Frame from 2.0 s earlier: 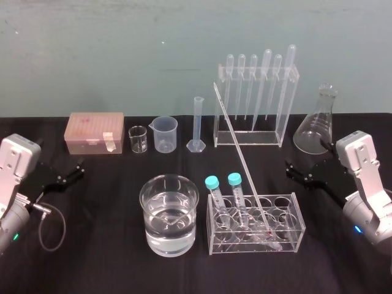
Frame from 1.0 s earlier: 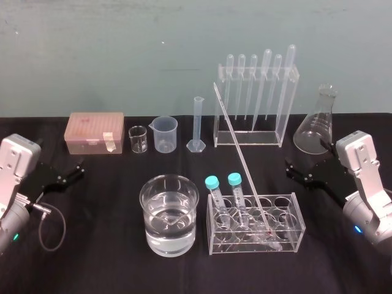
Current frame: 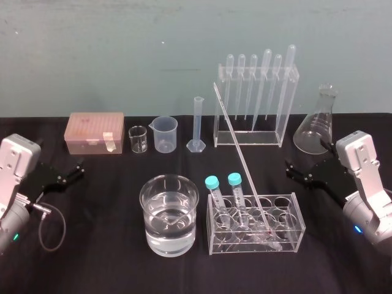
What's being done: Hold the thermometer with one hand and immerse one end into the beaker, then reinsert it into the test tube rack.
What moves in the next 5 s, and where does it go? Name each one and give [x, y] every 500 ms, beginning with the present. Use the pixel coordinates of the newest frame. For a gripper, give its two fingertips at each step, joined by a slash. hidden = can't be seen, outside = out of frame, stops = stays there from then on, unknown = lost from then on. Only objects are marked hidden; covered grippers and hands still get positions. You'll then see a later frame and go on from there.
glass thermometer with red tip: [243, 160] [243, 160] [243, 160] [243, 160] [243, 160] [243, 160] [243, 160] [243, 158] [248, 145] [262, 123] [262, 59]
robot's right gripper: [282, 157]/[314, 139] [277, 150]/[308, 133] [246, 129]/[270, 110] [214, 128]/[238, 109] [199, 129]/[223, 109] [200, 127]/[221, 109] [207, 122]/[217, 114] [213, 119]/[215, 117] [219, 104]/[221, 103] [247, 79]/[249, 78] [251, 4]/[253, 2]

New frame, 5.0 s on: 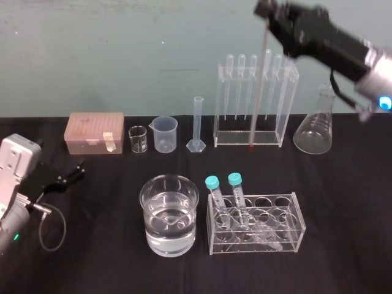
glass thermometer with red tip: [262, 59] [177, 62] [161, 107] [169, 146] [169, 157] [167, 163] [166, 164] stops
robot's right gripper: [251, 4]/[253, 2] outside [137, 65]/[138, 63] [143, 109]/[144, 106] [145, 125]/[146, 122] [141, 126]/[143, 123] [139, 126]/[140, 124] stops

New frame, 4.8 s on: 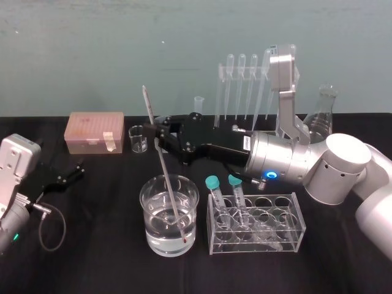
glass thermometer with red tip: [164, 164] [164, 164] [164, 164] [164, 164] [164, 164] [164, 164] [164, 164] [164, 163] [164, 151] [179, 89] [248, 53]
robot's right gripper: [137, 128]/[138, 125] [137, 128]/[138, 125] [137, 128]/[138, 125] [137, 128]/[138, 125] [137, 128]/[138, 125] [137, 128]/[138, 125] [137, 128]/[138, 125] [137, 128]/[138, 125] [138, 122]/[139, 119] [152, 47]/[153, 45] outside

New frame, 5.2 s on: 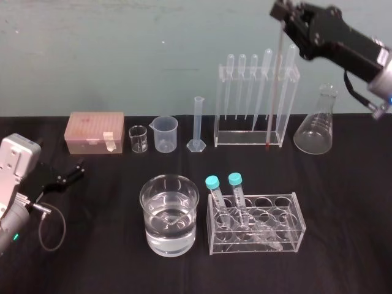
glass thermometer with red tip: [279, 56] [285, 106] [275, 121] [264, 136] [259, 147] [258, 155] [254, 159] [248, 159] [243, 160] stops
robot's right gripper: [268, 6]/[269, 4] [273, 62]/[275, 61] [258, 79]/[260, 78] [246, 95]/[247, 94] [240, 112]/[242, 110] [238, 118]/[240, 116] [235, 119]/[240, 113] [230, 123]/[243, 107] [276, 79]/[305, 65] [300, 140]/[333, 129] [301, 137]/[334, 126]

